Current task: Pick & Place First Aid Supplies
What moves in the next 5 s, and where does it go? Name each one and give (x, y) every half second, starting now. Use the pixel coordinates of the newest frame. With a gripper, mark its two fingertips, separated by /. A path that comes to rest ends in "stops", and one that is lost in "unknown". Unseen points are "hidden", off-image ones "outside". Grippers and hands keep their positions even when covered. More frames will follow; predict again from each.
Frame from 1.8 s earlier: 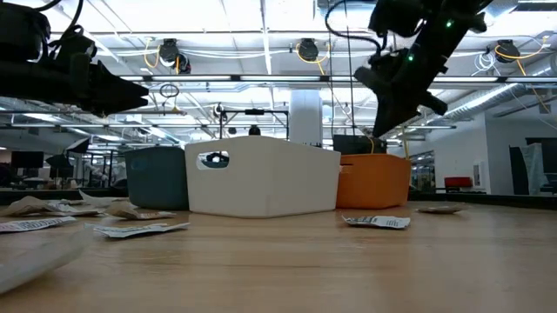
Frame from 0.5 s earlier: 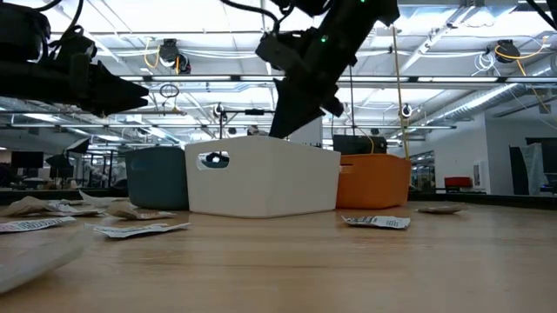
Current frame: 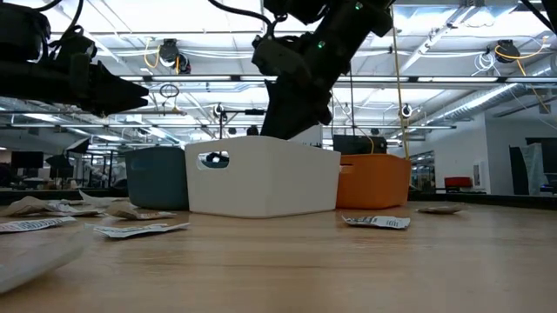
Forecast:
small tan bandage packet: (440, 210) (440, 210) (440, 210) (440, 210) (440, 210) (440, 209) (436, 197) (412, 141) (356, 105) (294, 101) hidden
robot's right gripper: (264, 147)/(268, 149) (290, 112)/(296, 125) (369, 126)/(369, 137) (409, 154)/(413, 158) (434, 186)/(436, 186) (443, 211)/(443, 208) (443, 199)/(443, 199) (418, 128)/(418, 128) (363, 110)/(363, 110) (287, 111)/(287, 111) (275, 163)/(275, 164)

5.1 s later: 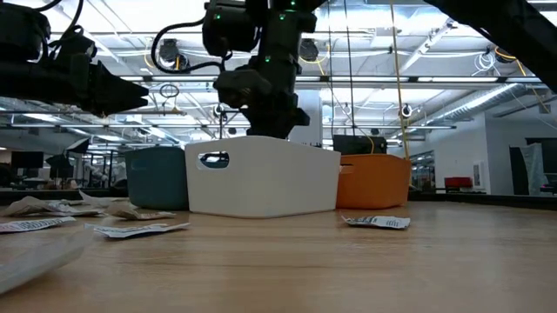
robot's right gripper: (271, 167)/(271, 167) (261, 165)/(267, 166) (281, 149)/(293, 151) (322, 128)/(331, 131) (441, 121)/(452, 123) outside outside outside outside outside (491, 96)/(491, 97)

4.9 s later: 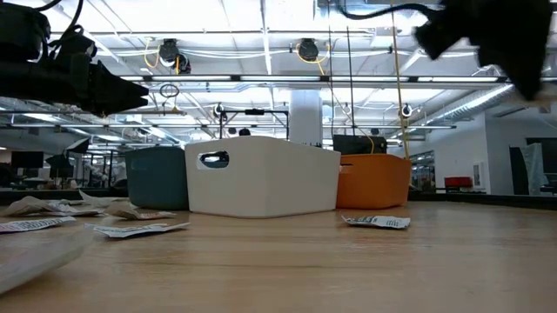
pale paper bandage packet: (536, 96) (409, 111) (282, 126) hidden hidden hidden hidden hidden hidden hidden hidden
white printed bandage packet: (376, 222) (376, 222) (376, 222) (376, 222) (376, 222) (376, 222) (376, 222) (376, 222) (376, 222) (370, 219) (365, 217)
robot's right gripper: (524, 96)/(524, 96) (361, 102)/(361, 102) (282, 130)/(282, 130) (272, 175)/(274, 175) (259, 157)/(273, 159) (255, 127)/(280, 134) (291, 119)/(311, 127) (358, 107)/(372, 120) (397, 179)/(401, 179) (394, 229)/(395, 218) (381, 226)/(381, 225)

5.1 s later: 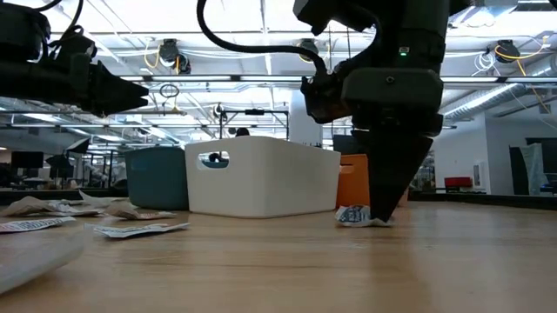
white printed bandage packet: (364, 217) (388, 143) (351, 104) (300, 108) hidden hidden hidden hidden hidden hidden hidden
robot's right gripper: (384, 222)/(384, 221) (409, 144)/(409, 144) (377, 108)/(377, 108) (305, 114)/(305, 114) (286, 154)/(286, 154) (281, 183)/(282, 183) (270, 162)/(287, 163) (293, 125)/(319, 128) (330, 120)/(362, 120) (413, 82)/(454, 87) outside

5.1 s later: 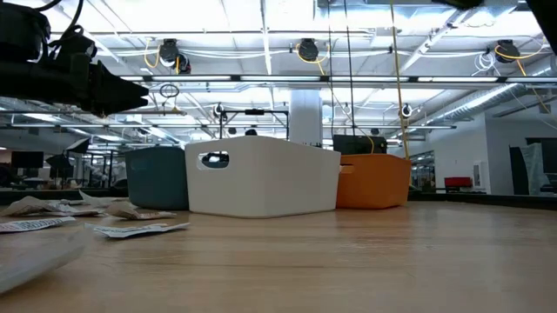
beige paper bandage packet: hidden hidden hidden (552, 152) (467, 135) (383, 117) (318, 125) hidden hidden hidden hidden
robot's right gripper: outside outside outside outside (520, 98)/(520, 98) (403, 109)/(403, 109) (308, 129)/(308, 129) (284, 165)/(285, 165) (278, 176)/(282, 176) (270, 171)/(292, 171) (280, 120)/(310, 124)

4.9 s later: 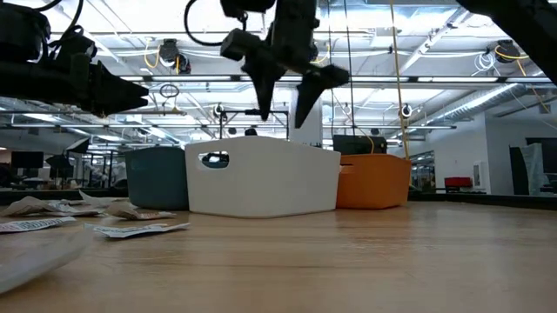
beige paper bandage packet: hidden hidden hidden hidden hidden hidden hidden (555, 84) (458, 72) (370, 106) hidden
robot's right gripper: (275, 126)/(304, 129) (324, 109)/(360, 111) (492, 83)/(541, 90) outside outside outside outside outside (450, 79)/(450, 79) (358, 115)/(358, 115) (301, 133)/(301, 133)

